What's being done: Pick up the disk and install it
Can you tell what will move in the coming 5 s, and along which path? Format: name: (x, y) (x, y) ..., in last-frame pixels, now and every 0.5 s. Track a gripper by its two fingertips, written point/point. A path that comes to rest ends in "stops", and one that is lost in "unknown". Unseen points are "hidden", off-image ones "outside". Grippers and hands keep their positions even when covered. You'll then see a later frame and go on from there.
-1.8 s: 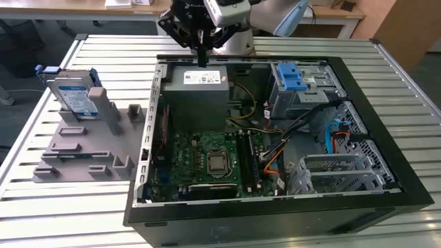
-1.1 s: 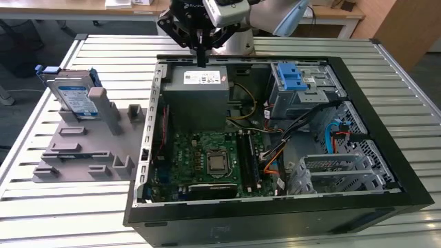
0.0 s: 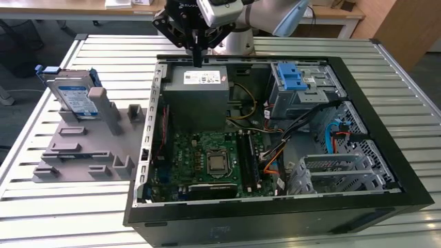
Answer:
gripper: (196, 66)/(200, 66) (195, 67)/(199, 67) (193, 67)/(197, 67) (192, 67)/(196, 67) (190, 67)/(194, 67) (187, 67)/(191, 67) (184, 68)/(188, 68) (183, 68)/(187, 68) (181, 68)/(185, 68) (179, 68)/(183, 68) (177, 68)/(181, 68)

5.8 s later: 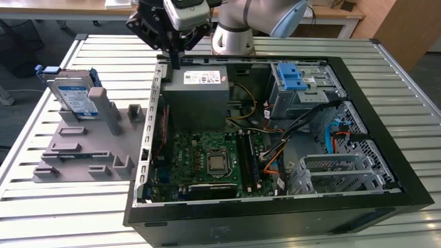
gripper: (174, 68)/(178, 68) (173, 68)/(177, 68) (172, 69)/(176, 69) (171, 69)/(175, 69) (170, 69)/(174, 69) (168, 69)/(173, 69) (167, 69)/(171, 69) (166, 69)/(170, 69) (165, 69)/(169, 69) stops

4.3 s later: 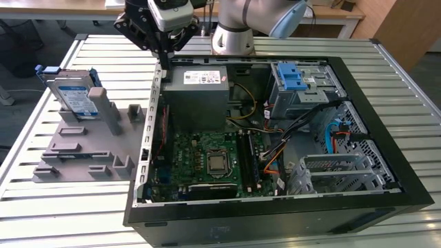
gripper: (164, 69)/(168, 69) (163, 69)/(167, 69) (161, 70)/(166, 70) (161, 70)/(165, 70) (159, 70)/(164, 70) (158, 70)/(162, 70) (157, 70)/(161, 70) (156, 70)/(160, 70) (155, 70)/(159, 70) stops

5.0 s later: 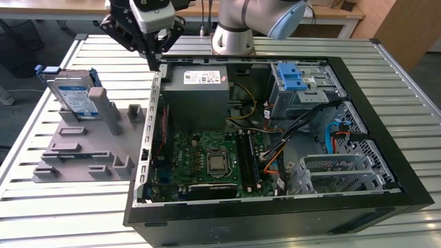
gripper: (152, 70)/(156, 70) (151, 70)/(155, 70) (150, 70)/(154, 70) (149, 70)/(153, 70) (148, 71)/(152, 71) (147, 71)/(151, 71) (146, 71)/(150, 71) (145, 71)/(149, 71) stops

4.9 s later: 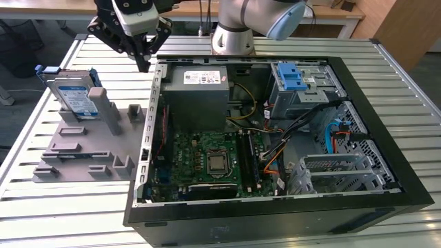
gripper: (142, 72)/(146, 72) (141, 72)/(145, 72) (139, 72)/(143, 72) (136, 72)/(141, 72) (135, 72)/(139, 72) (133, 72)/(137, 72) (133, 73)/(137, 73) (131, 73)/(135, 73) stops

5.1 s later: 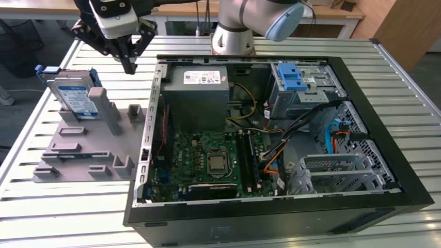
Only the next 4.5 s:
gripper: (128, 74)/(132, 74) (127, 74)/(131, 74) (126, 73)/(130, 73) (124, 73)/(128, 73) (123, 72)/(127, 72) (122, 72)/(126, 72) (122, 72)/(126, 72) stops

